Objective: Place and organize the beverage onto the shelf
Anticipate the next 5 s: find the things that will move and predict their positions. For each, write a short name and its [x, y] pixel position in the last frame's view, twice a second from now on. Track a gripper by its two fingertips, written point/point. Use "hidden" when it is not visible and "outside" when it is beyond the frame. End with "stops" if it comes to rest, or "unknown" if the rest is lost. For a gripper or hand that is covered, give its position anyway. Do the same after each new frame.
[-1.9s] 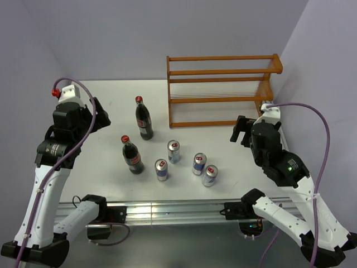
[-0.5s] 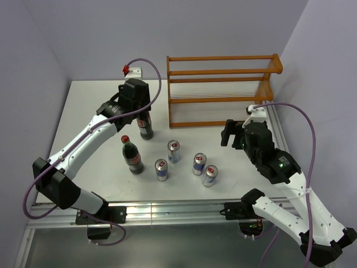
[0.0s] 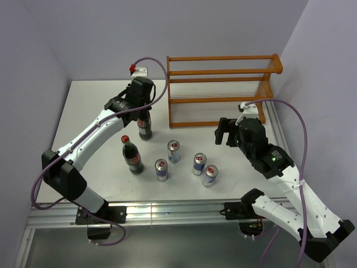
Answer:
glass Coca-Cola bottle: [143, 119] [141, 119] [146, 111] [153, 115] [155, 117] [153, 118] [164, 101] [191, 64] [194, 43] [189, 40] [185, 36]
robot's left gripper: [139, 102]/[145, 102] [138, 100]/[144, 101] [141, 91]/[148, 91] [150, 93]/[157, 95] [151, 94]/[158, 95] [127, 70]/[150, 70] [112, 80]/[138, 76] [86, 107]/[108, 98] [87, 119]/[107, 111] [90, 120]/[111, 112] [92, 119]/[113, 112]
robot's right gripper: [216, 131]/[237, 131] [199, 127]/[216, 123] [171, 123]/[183, 113] [152, 121]/[163, 107] [148, 124]/[155, 111] [144, 125]/[151, 114] [152, 112]/[163, 101] [182, 64]/[198, 59] [185, 42]/[200, 38] [179, 42]/[194, 38] [174, 39]/[188, 34]

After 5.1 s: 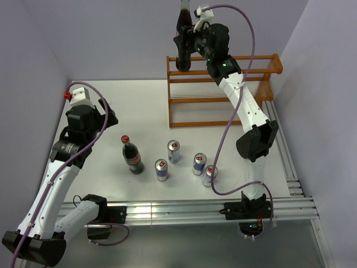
glass Coca-Cola bottle: [184, 35] [177, 35] stops
glass Coca-Cola bottle: [132, 156] [132, 156] [132, 156] [132, 156] [132, 156] [132, 156] [132, 156] [132, 156] [131, 155] [128, 147] [127, 136]
robot's left gripper: [92, 119]/[113, 112] [93, 120]/[114, 112] [94, 120]/[114, 113] [94, 120]/[114, 113] [86, 108]/[108, 100] [117, 125]/[140, 124] [116, 144]/[135, 143] [120, 142]/[132, 141] [123, 139]/[130, 139] [121, 129]/[128, 129] [119, 116]/[127, 117]
robot's right gripper: [174, 38]/[188, 33] [166, 39]/[179, 32] [167, 39]/[180, 33] [167, 38]/[186, 31] [178, 38]/[199, 31] [194, 73]/[214, 67] [191, 110]/[208, 102] [183, 119]/[197, 110] [177, 125]/[190, 114] [152, 150]/[161, 132] [132, 147]/[139, 129]

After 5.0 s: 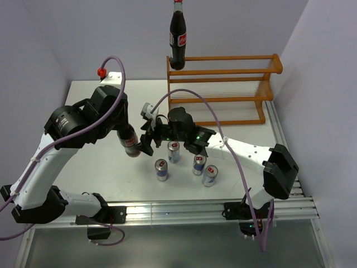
glass Coca-Cola bottle: [127, 136] [129, 138] [130, 142] [136, 133] [176, 96] [215, 59] [218, 36] [211, 36] [206, 36] [202, 35] [198, 35]
robot's left gripper: [119, 116]/[127, 117] [120, 114]/[128, 115] [109, 102]/[131, 103] [82, 112]/[108, 106] [93, 124]/[117, 119] [100, 125]/[124, 122] [99, 125]/[123, 122] [102, 125]/[126, 123] [102, 125]/[125, 123] [103, 124]/[126, 123] [105, 124]/[128, 125]
robot's right gripper: [133, 147]/[140, 129] [120, 144]/[125, 130] [121, 150]/[126, 136] [124, 141]/[131, 127] [156, 103]/[170, 93] [211, 61]/[228, 58] [210, 30]/[226, 27] [200, 37]/[215, 32] [196, 37]/[209, 32] [191, 36]/[204, 31] [188, 36]/[201, 30]

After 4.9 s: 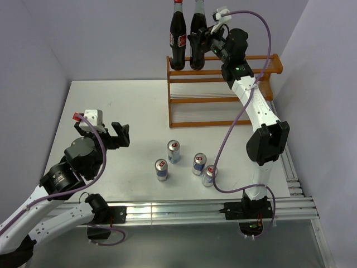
blue and silver can: [173, 152] [173, 152] [173, 152] [173, 152] [173, 152] [173, 152] [173, 152] [173, 152] [174, 150] [177, 141] [178, 146]
robot's left gripper: [105, 124]/[128, 125] [104, 124]/[128, 124] [106, 124]/[129, 124] [108, 124]/[131, 125] [108, 124]/[132, 124] [129, 125]/[151, 124] [159, 139]/[180, 143] [165, 145]/[182, 149] [169, 145]/[180, 148] [170, 136]/[181, 140] [169, 137]/[178, 144]
robot's right gripper: [188, 36]/[201, 29] [187, 36]/[200, 30] [188, 38]/[203, 31] [189, 36]/[208, 27] [202, 43]/[223, 36] [206, 89]/[226, 89] [206, 119]/[224, 119] [204, 129]/[220, 127] [203, 132]/[217, 129] [196, 141]/[207, 134] [180, 160]/[184, 145]

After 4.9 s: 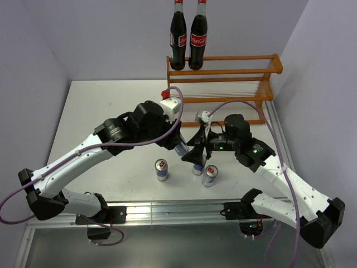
blue and silver can: [178, 143] [174, 157] [173, 161] [172, 164] [170, 164] [167, 155] [168, 142] [191, 112] [226, 68] [225, 52] [222, 48]
robot's left gripper: [170, 134]/[180, 141] [168, 146]/[174, 157] [168, 150]/[173, 161] [168, 152]/[173, 163] [168, 149]/[174, 163] [163, 134]/[175, 154] [155, 121]/[169, 140] [120, 106]/[144, 108] [112, 107]/[135, 106] stops
robot's right gripper: [182, 158]/[187, 144] [174, 166]/[175, 150] [172, 171]/[171, 158] [170, 174]/[170, 161] [167, 174]/[166, 161] [164, 165]/[164, 152] [163, 158]/[165, 145] [185, 117]/[196, 110] [218, 72]/[231, 70] [219, 50]/[231, 48] [215, 53]/[227, 51]

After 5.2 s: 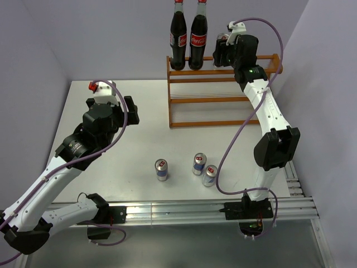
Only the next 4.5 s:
blue and silver can: [162, 170] [162, 170] [162, 170] [162, 170] [162, 170] [162, 170] [162, 170] [163, 164] [164, 159] [165, 164]
robot's left gripper: [112, 108]/[136, 107] [113, 108]/[137, 107] [120, 109]/[142, 109] [139, 128]/[160, 129] [150, 151]/[172, 154] [151, 161]/[169, 164] [156, 162]/[167, 164] [153, 153]/[165, 156] [157, 148]/[167, 154] [160, 152]/[169, 159]
robot's right gripper: [214, 54]/[226, 52] [210, 54]/[229, 51] [218, 59]/[239, 57] [205, 101]/[225, 98] [205, 128]/[224, 124] [203, 132]/[221, 127] [202, 134]/[219, 128] [188, 150]/[198, 136] [171, 167]/[174, 150] [163, 170]/[164, 156]

